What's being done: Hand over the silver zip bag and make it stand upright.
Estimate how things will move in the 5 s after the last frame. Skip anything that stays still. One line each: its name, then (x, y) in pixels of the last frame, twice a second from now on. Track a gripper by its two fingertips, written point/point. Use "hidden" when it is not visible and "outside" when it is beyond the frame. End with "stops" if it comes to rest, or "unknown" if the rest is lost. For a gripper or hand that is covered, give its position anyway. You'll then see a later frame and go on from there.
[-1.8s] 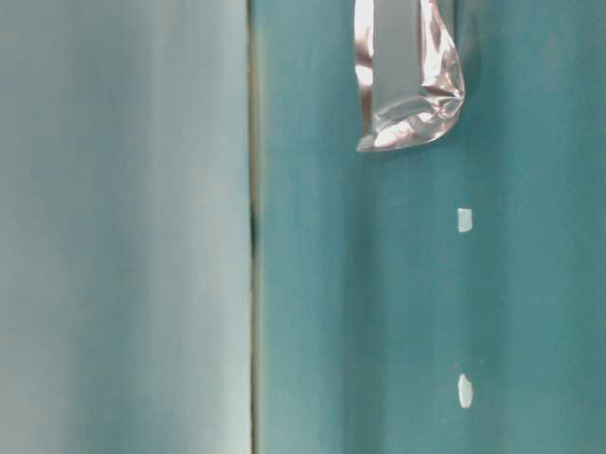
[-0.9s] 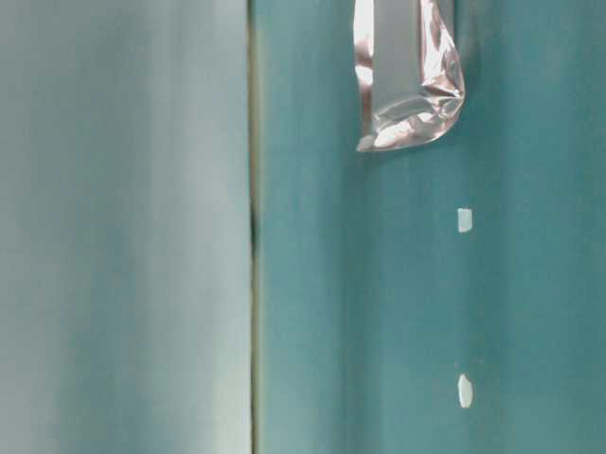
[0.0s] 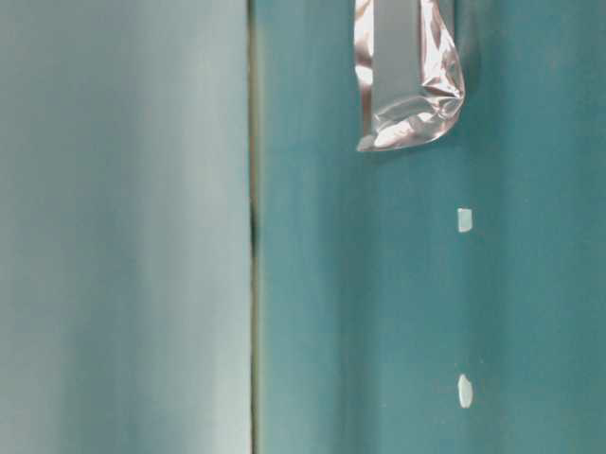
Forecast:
silver zip bag: (405, 72) (405, 72) (405, 72) (405, 72) (407, 74) (395, 77) (353, 61) (310, 45) (262, 32) (236, 55) (214, 112)

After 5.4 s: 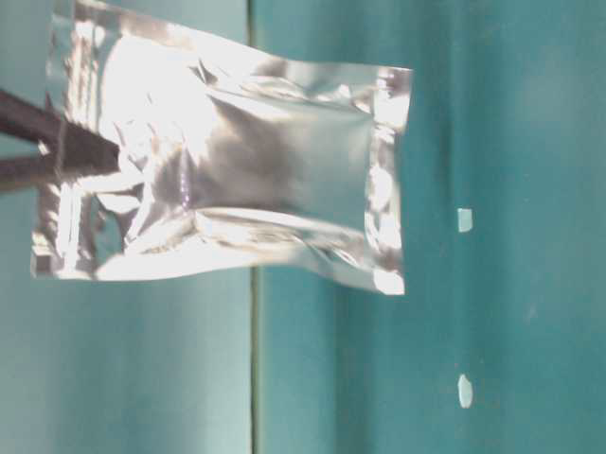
silver zip bag: (214, 160) (249, 178) (275, 196) (277, 200) (279, 203) stops
left gripper: (117, 158)/(117, 156) (161, 185)/(161, 183) (187, 203)/(187, 202) (193, 208)/(193, 207) (198, 212)/(198, 212) stops
right gripper: outside outside outside outside (196, 448)/(184, 443) (263, 417)/(247, 403) (336, 341)/(318, 331) (367, 266)/(349, 264) (388, 203)/(371, 205) (406, 200)/(390, 203) (419, 200)/(406, 202)

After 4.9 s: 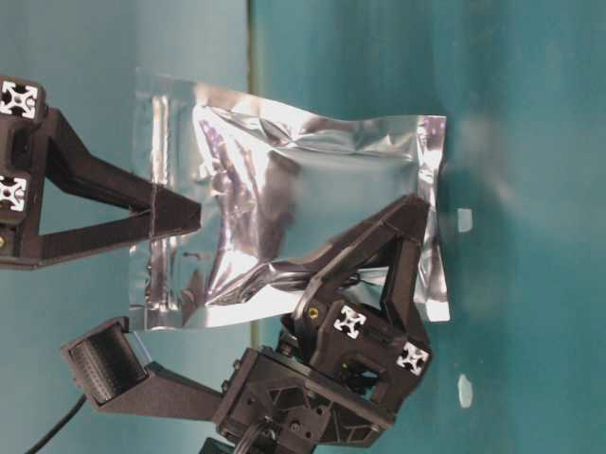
silver zip bag: (281, 206) (283, 208) (287, 209) (285, 215) stops
left gripper: (199, 216)/(199, 216) (200, 217)/(200, 218) (215, 200)/(212, 208) (168, 166)/(156, 189) (21, 151)/(9, 175) outside outside outside outside outside outside
right gripper: (419, 200)/(403, 202) (422, 201)/(413, 203) (427, 202)/(421, 204) (426, 203)/(423, 205) (429, 203)/(425, 205) (432, 204)/(428, 206) stops

